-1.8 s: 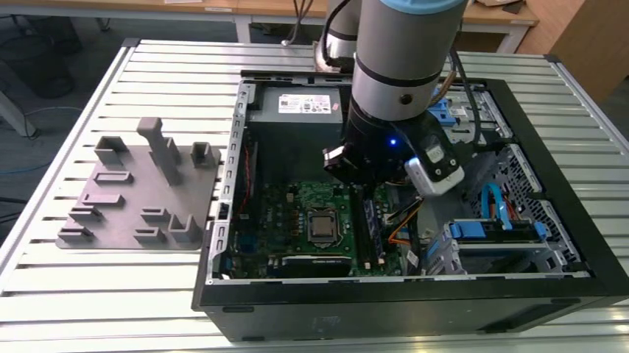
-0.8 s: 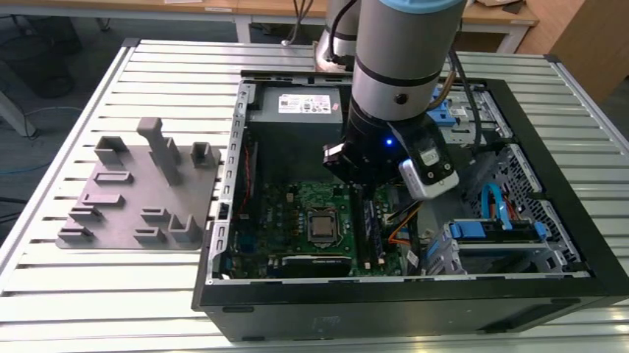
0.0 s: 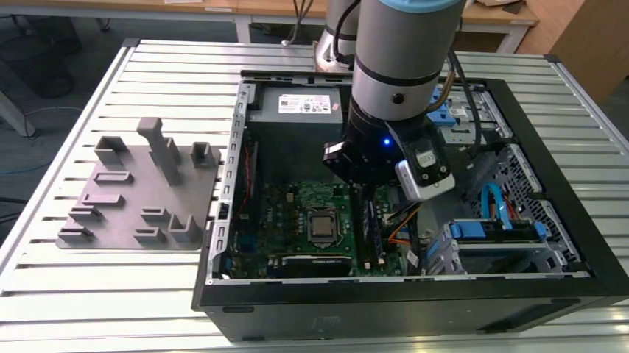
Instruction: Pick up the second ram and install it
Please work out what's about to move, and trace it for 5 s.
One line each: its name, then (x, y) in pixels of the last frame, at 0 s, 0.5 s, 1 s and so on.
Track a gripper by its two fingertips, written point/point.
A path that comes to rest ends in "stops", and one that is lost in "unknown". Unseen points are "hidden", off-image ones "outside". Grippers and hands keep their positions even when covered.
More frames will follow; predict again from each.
gripper: (368, 196)/(366, 196) (369, 197)/(366, 196) (369, 197)/(366, 196) (368, 196)/(366, 196) (368, 196)/(365, 196) (368, 197)/(365, 197) (368, 200)/(365, 200) (367, 202)/(365, 202) (367, 205)/(365, 205) (366, 208)/(364, 208) (366, 211)/(363, 211)

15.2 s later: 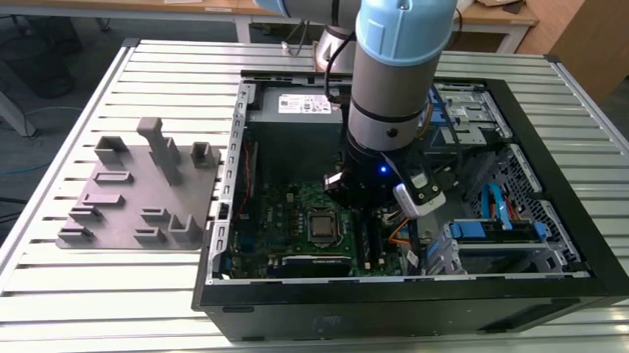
gripper: (365, 219)/(362, 219) (364, 219)/(362, 219) (364, 220)/(362, 220) (364, 220)/(361, 220) (367, 219)/(359, 220) (369, 212)/(362, 213) (368, 208)/(365, 208) stops

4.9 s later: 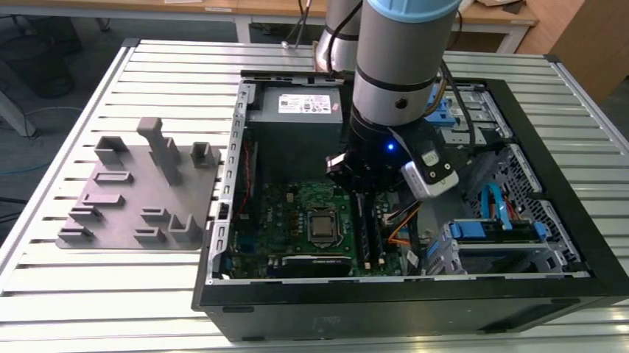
gripper: (367, 206)/(367, 206) (366, 204)/(366, 204) (364, 198)/(363, 198) (362, 193)/(362, 193) (361, 192)/(360, 192) (361, 193)/(360, 193) (361, 194)/(360, 194) (360, 195)/(360, 195) (361, 191)/(361, 191) (363, 187)/(362, 187) (364, 196)/(364, 196)

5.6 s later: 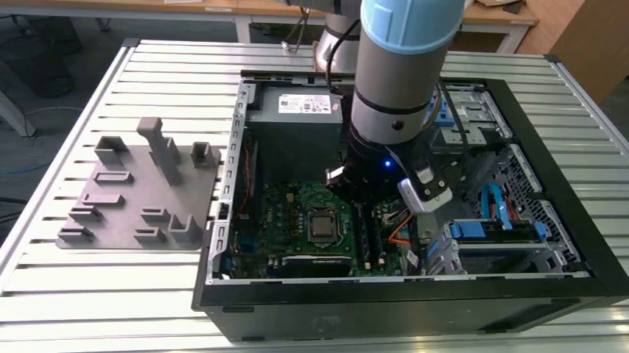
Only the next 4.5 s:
gripper: (366, 212)/(365, 212) (367, 223)/(367, 223) (369, 236)/(368, 236) (369, 238)/(368, 238) (368, 240)/(368, 240) (368, 241)/(367, 241) (367, 242)/(367, 242) (367, 243)/(367, 243) (368, 241)/(367, 241) (370, 235)/(370, 235)

